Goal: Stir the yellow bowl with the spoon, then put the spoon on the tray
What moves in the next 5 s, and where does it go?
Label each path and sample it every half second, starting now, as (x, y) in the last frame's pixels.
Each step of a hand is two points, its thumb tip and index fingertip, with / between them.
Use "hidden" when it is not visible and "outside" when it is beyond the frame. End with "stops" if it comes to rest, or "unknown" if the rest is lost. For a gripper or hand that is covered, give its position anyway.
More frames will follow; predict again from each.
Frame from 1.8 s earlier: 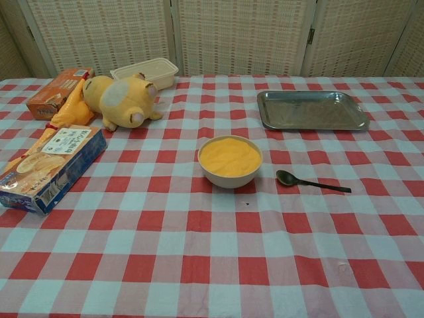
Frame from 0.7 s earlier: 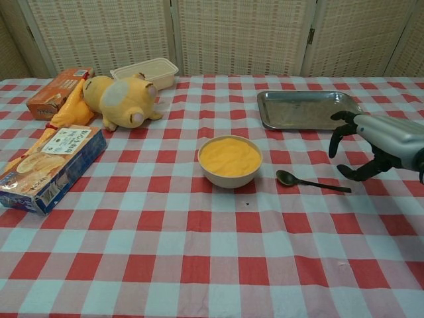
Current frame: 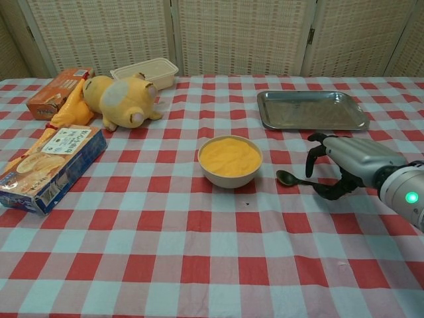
dark spoon: (309, 183) (309, 183) (308, 185) (309, 180) (297, 146) (267, 133) (243, 144) (238, 148) stops
silver robot hand: (314, 185)/(309, 176) (307, 185)/(303, 178) (302, 186)/(300, 181) (301, 181)/(300, 176) (288, 147)/(287, 142) (258, 135)/(258, 130) (237, 144)/(234, 136) (249, 138)/(244, 129) (274, 132)/(270, 125) (272, 132)/(269, 128) (271, 134)/(268, 130)

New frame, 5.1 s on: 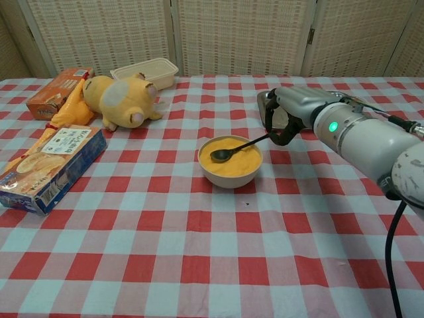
dark spoon: (238, 148) (239, 148) (239, 149) (238, 149) (237, 149) (233, 149) (233, 149) (233, 148) (233, 148) (232, 146) (232, 137)
silver robot hand: (270, 134)/(268, 131) (270, 137)/(269, 134) (269, 137)/(267, 133) (272, 136)/(269, 131) (278, 144)/(275, 136) (272, 139)/(269, 132) (268, 140)/(265, 134) (266, 140)/(263, 135) (265, 140)/(262, 135) (264, 140)/(262, 136) (264, 133)/(262, 129)

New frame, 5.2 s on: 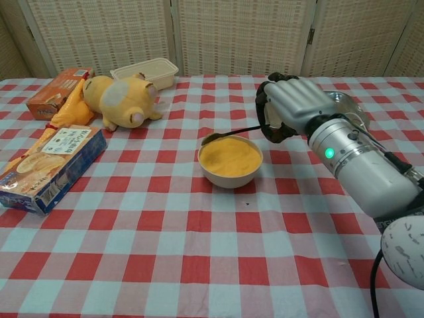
dark spoon: (232, 133) (235, 138) (237, 147) (236, 145) (236, 143) (241, 138) (249, 142) (252, 149) (253, 147) (262, 152) (256, 149)
silver robot hand: (264, 129)/(262, 125) (265, 127)/(263, 124) (268, 134)/(265, 131) (267, 133)/(264, 130) (266, 132)/(263, 129) (273, 128)/(270, 124) (280, 131)/(277, 127) (282, 138)/(280, 134) (284, 137)/(281, 133) (293, 141)/(291, 137) (285, 139)/(283, 135)

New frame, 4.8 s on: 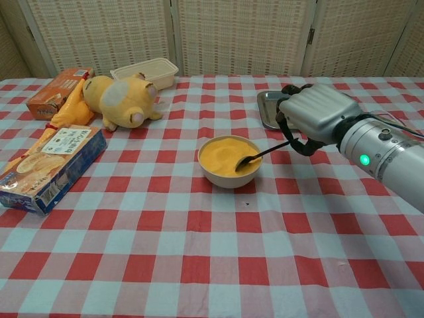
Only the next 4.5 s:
dark spoon: (262, 154) (246, 143) (243, 135) (238, 144) (245, 141) (257, 125) (300, 105) (306, 117) (307, 123) (307, 123)
silver robot hand: (292, 142)/(290, 139) (275, 133)/(272, 129) (273, 125)/(271, 121) (269, 133)/(267, 129) (277, 129)/(274, 125) (289, 119)/(287, 116) (330, 102)/(328, 98) (335, 109)/(333, 96) (329, 98)/(327, 54) outside

